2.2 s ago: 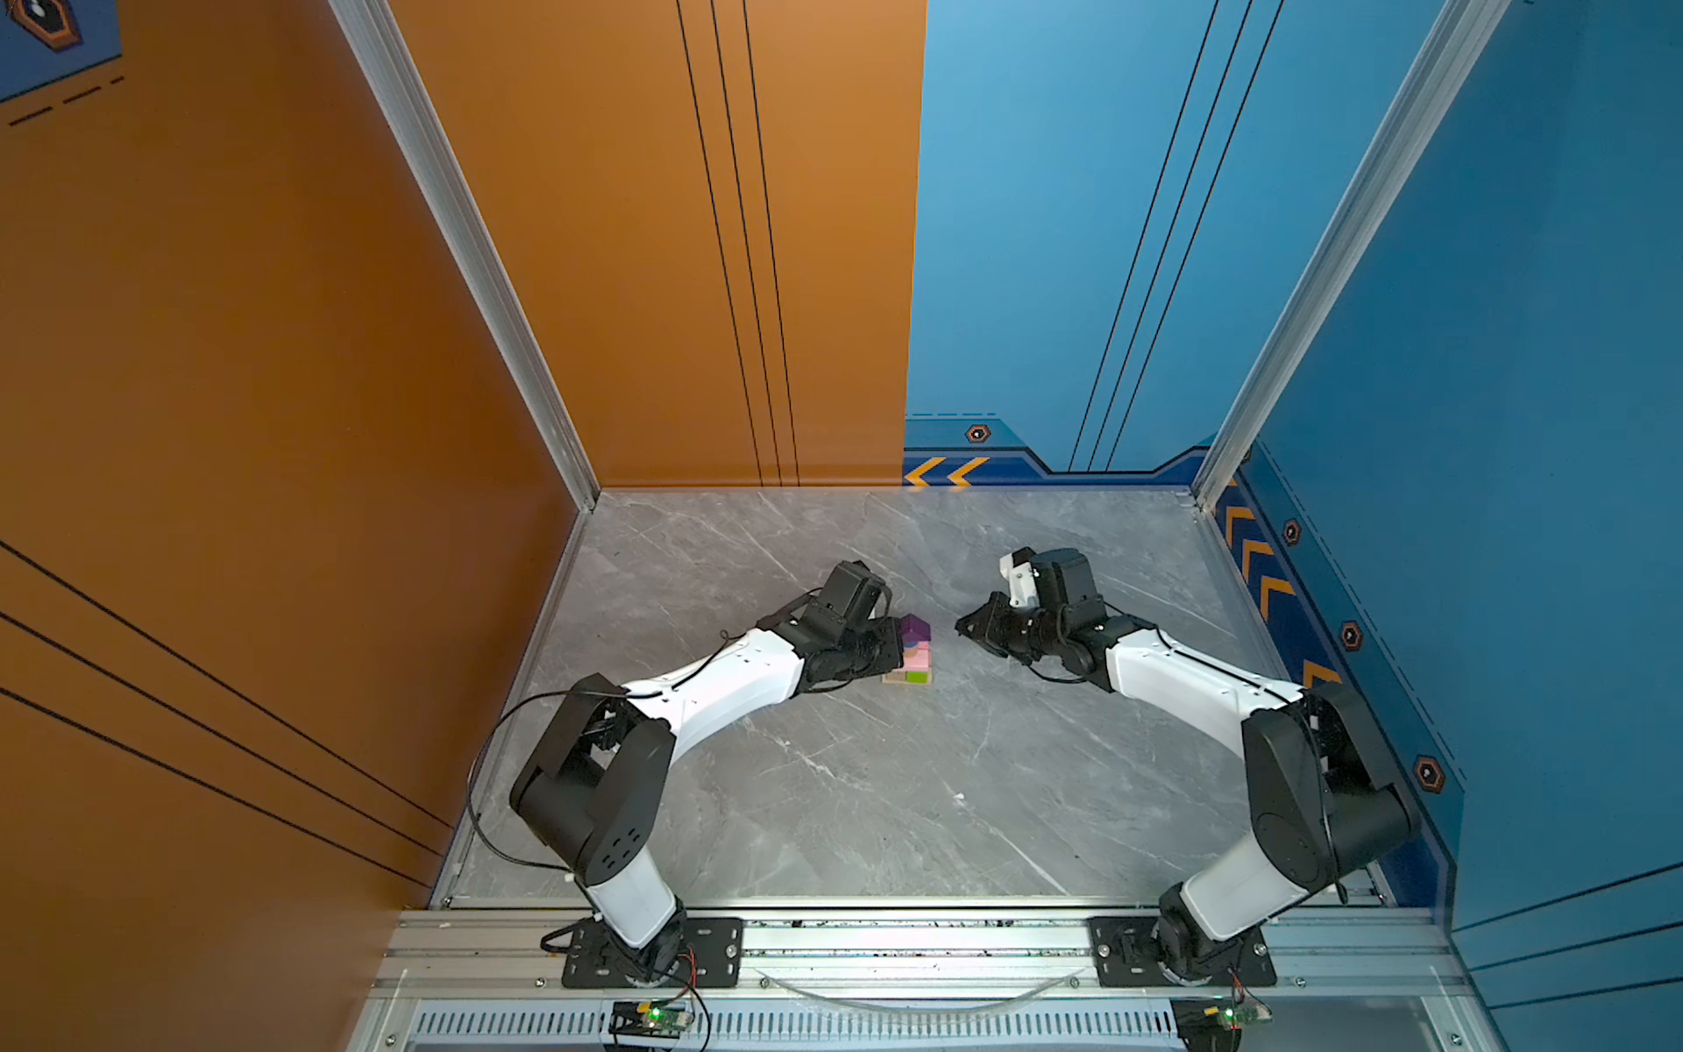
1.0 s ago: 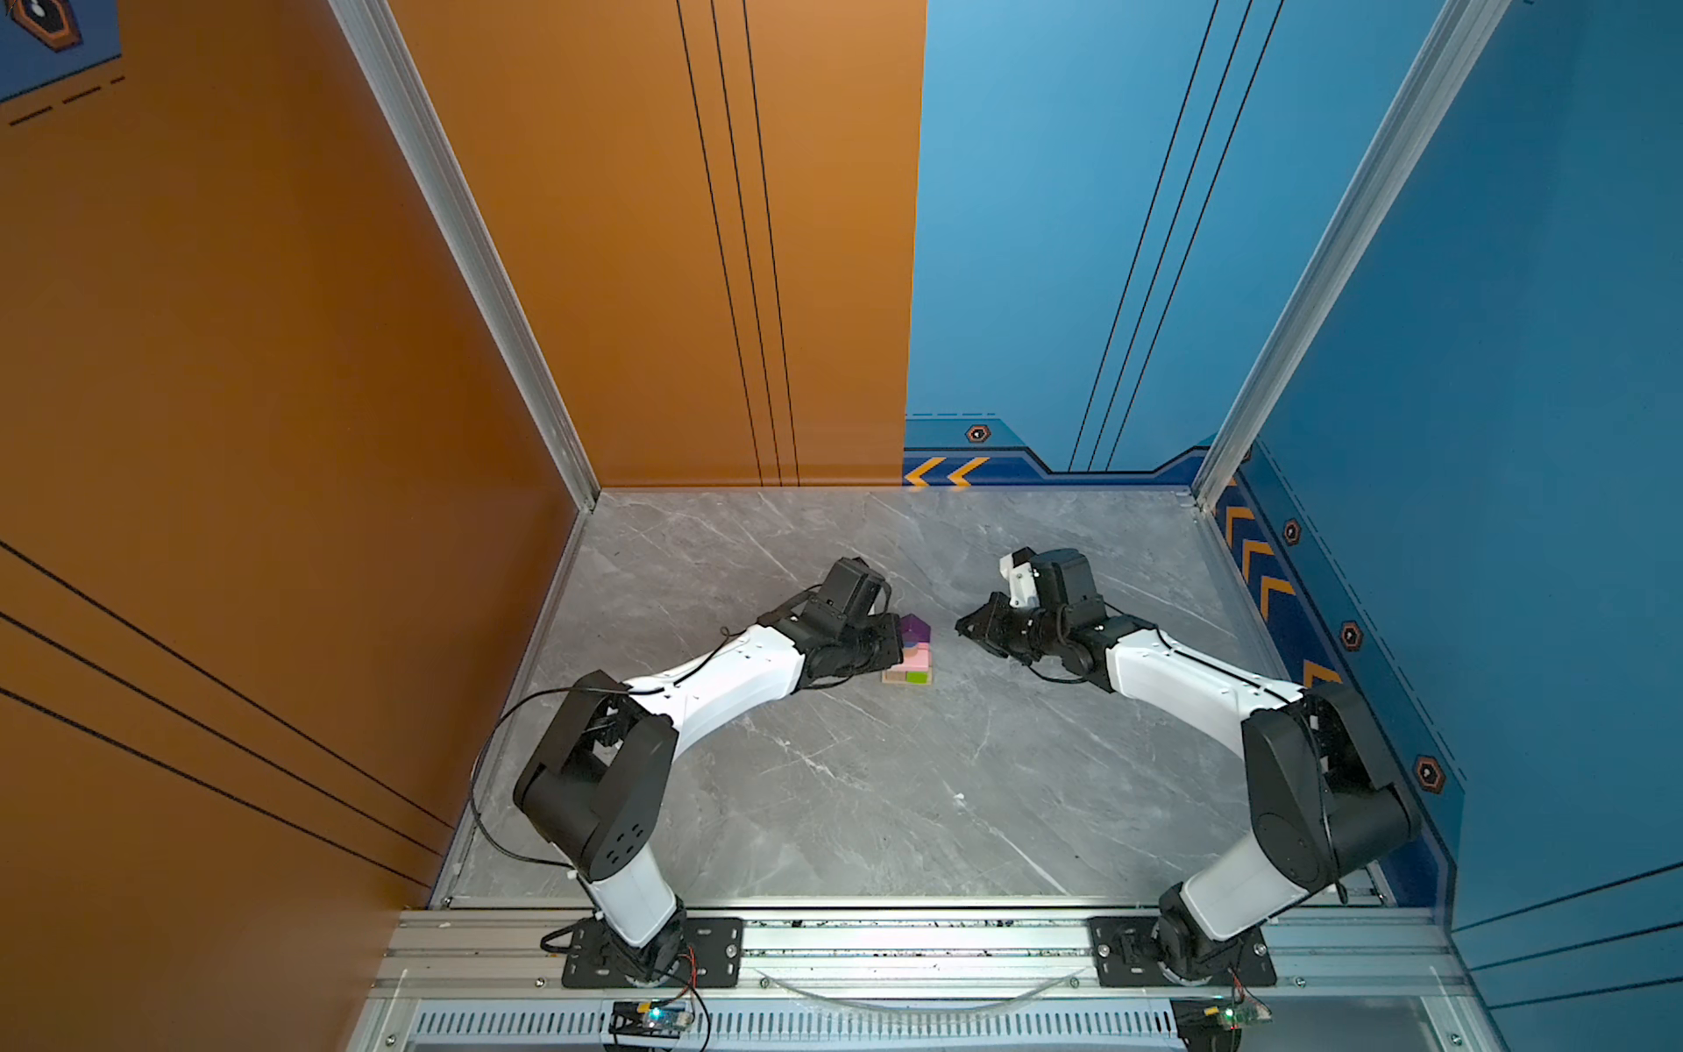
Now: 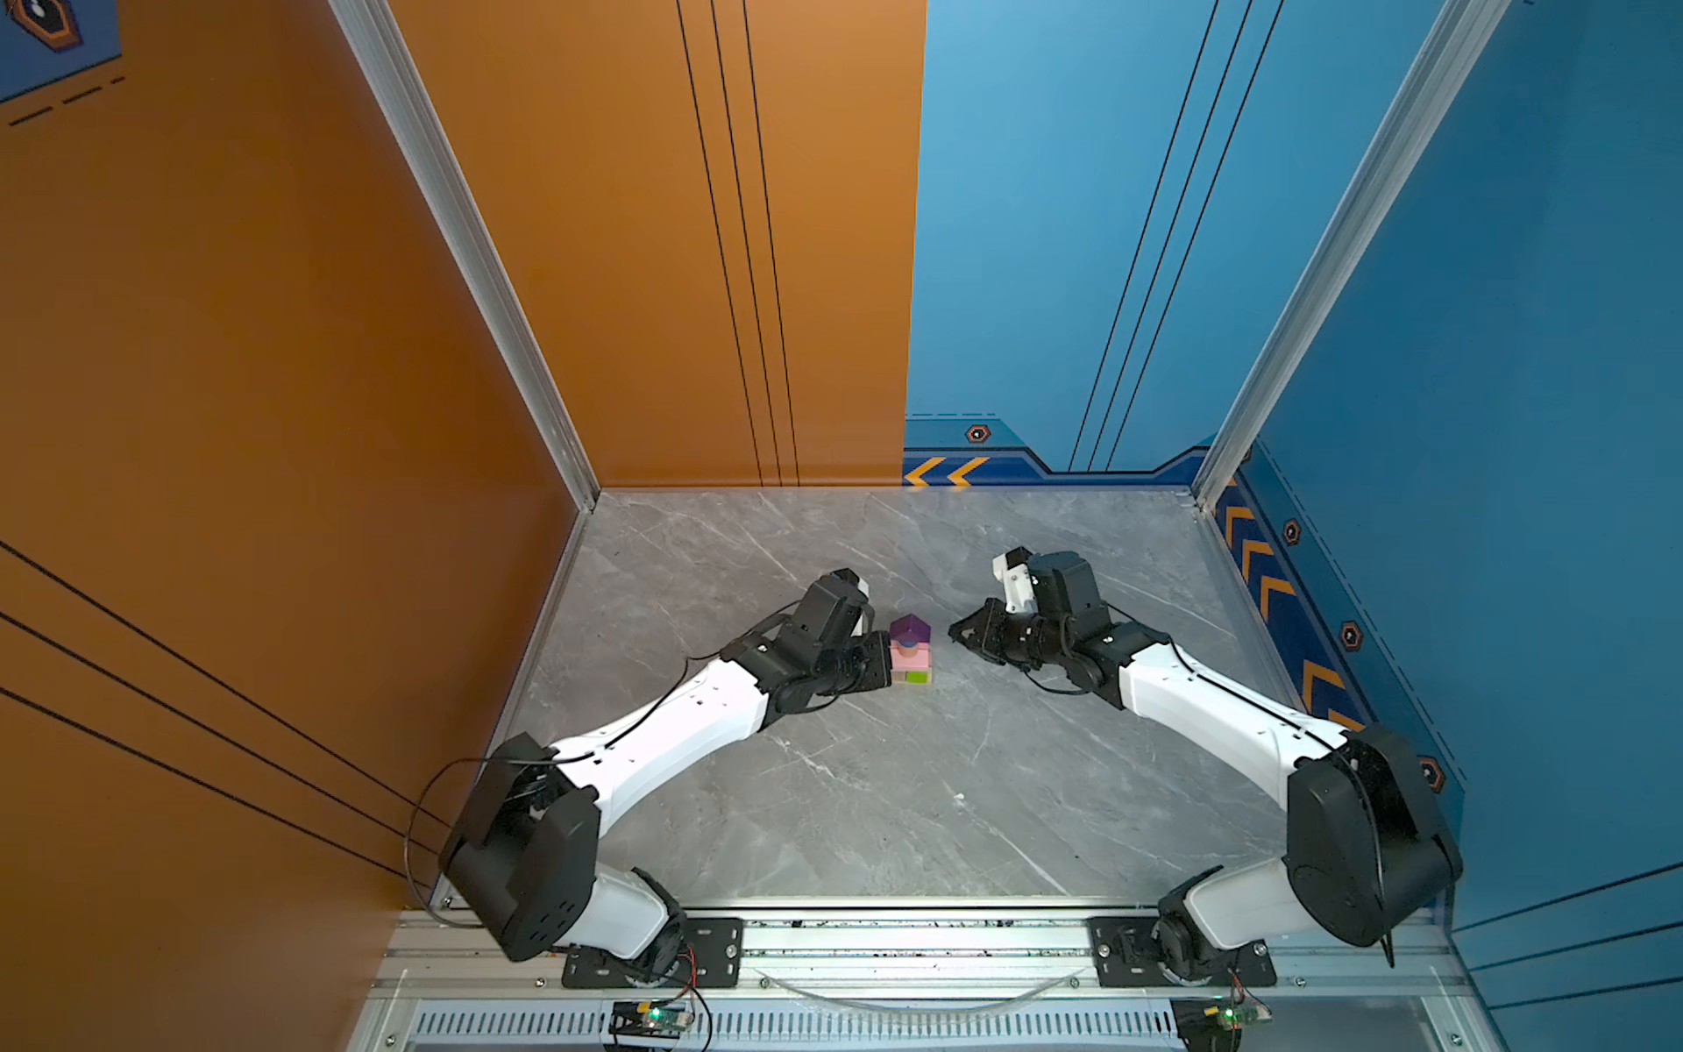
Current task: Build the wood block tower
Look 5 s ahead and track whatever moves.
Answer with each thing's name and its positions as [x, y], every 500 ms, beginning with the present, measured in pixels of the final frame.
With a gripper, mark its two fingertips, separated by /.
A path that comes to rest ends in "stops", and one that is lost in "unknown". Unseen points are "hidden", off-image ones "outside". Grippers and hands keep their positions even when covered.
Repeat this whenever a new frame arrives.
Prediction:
robot's left gripper: [891, 663]/[892, 663] [845, 666]/[845, 666] [835, 683]/[835, 683] stops
robot's right gripper: [950, 630]/[952, 631] [943, 673]/[944, 673] [935, 714]/[937, 715] [932, 717]/[933, 718] [929, 704]/[930, 704] [926, 699]/[927, 699] [924, 691]/[925, 692] stops

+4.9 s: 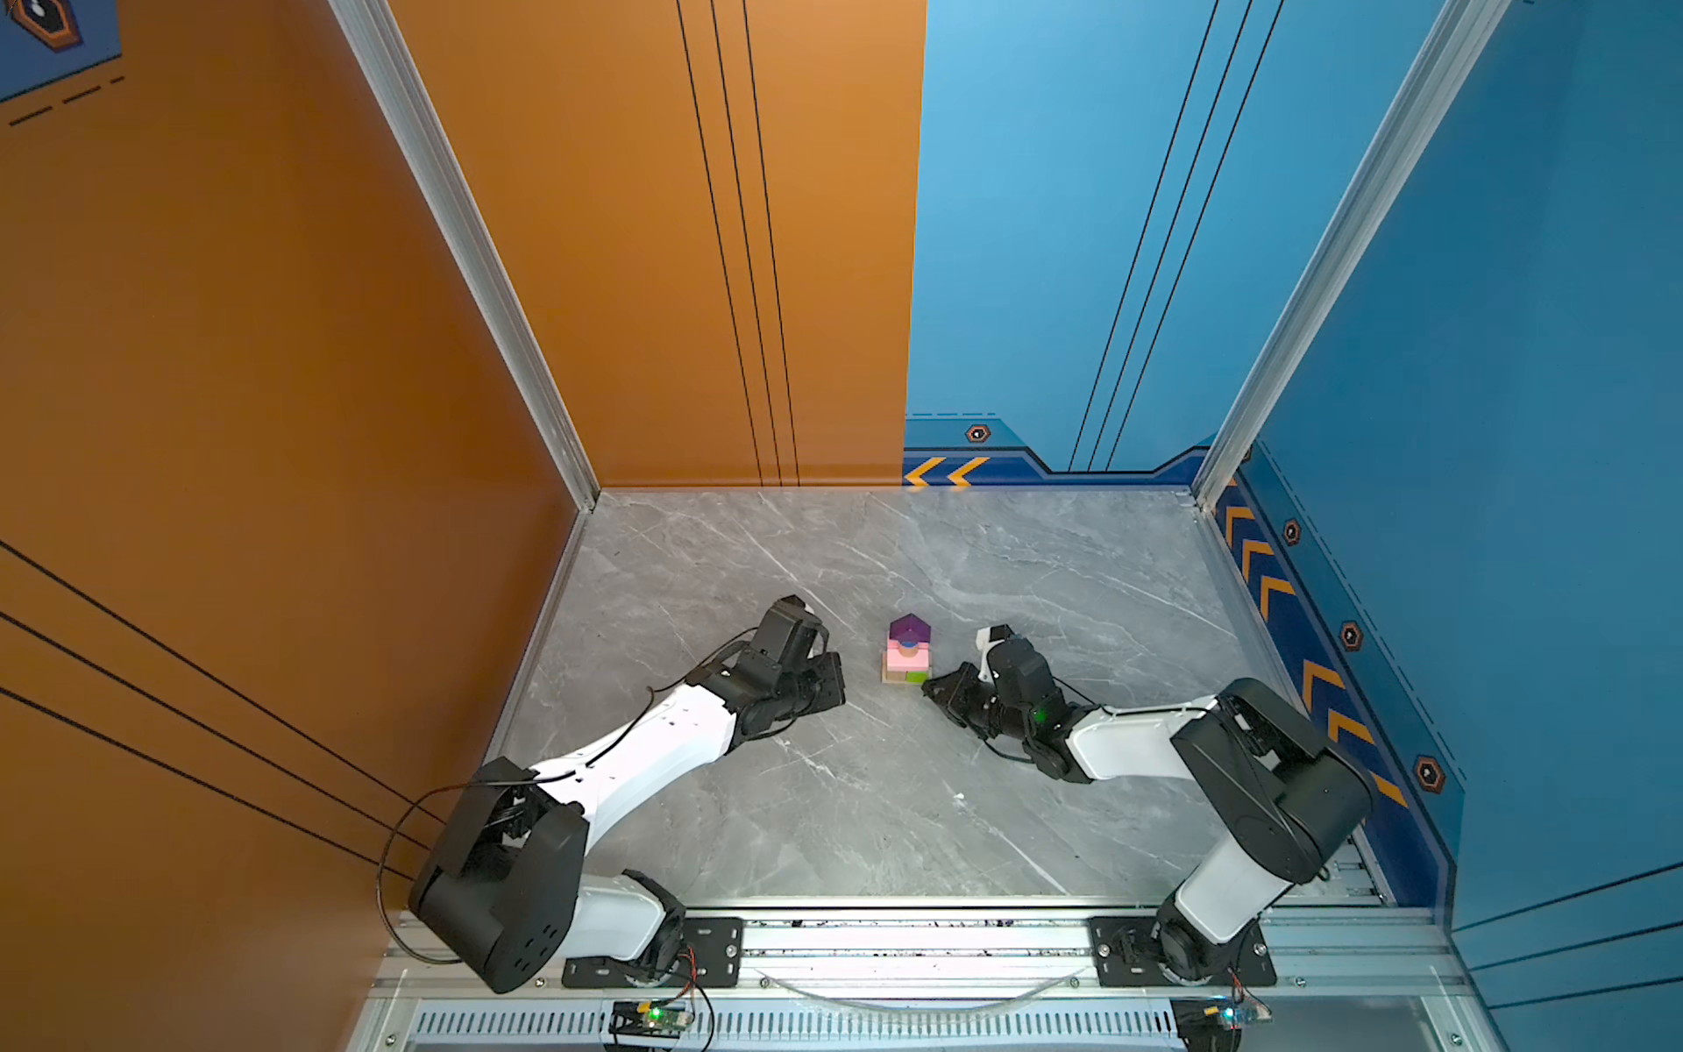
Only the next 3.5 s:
robot's left gripper: [837, 683]/[837, 683] [822, 675]/[823, 675] [766, 671]/[790, 667] [632, 671]/[705, 651] [611, 681]/[679, 662] [650, 652]/[714, 646] [664, 640]/[726, 639] [660, 635]/[721, 632]
robot's right gripper: [924, 686]/[925, 687] [955, 665]/[956, 665] [1032, 654]/[1036, 657] [1109, 617]/[1178, 644] [1110, 627]/[1180, 643] [1111, 623]/[1179, 637] [1097, 625]/[1163, 634] [1095, 624]/[1161, 633]

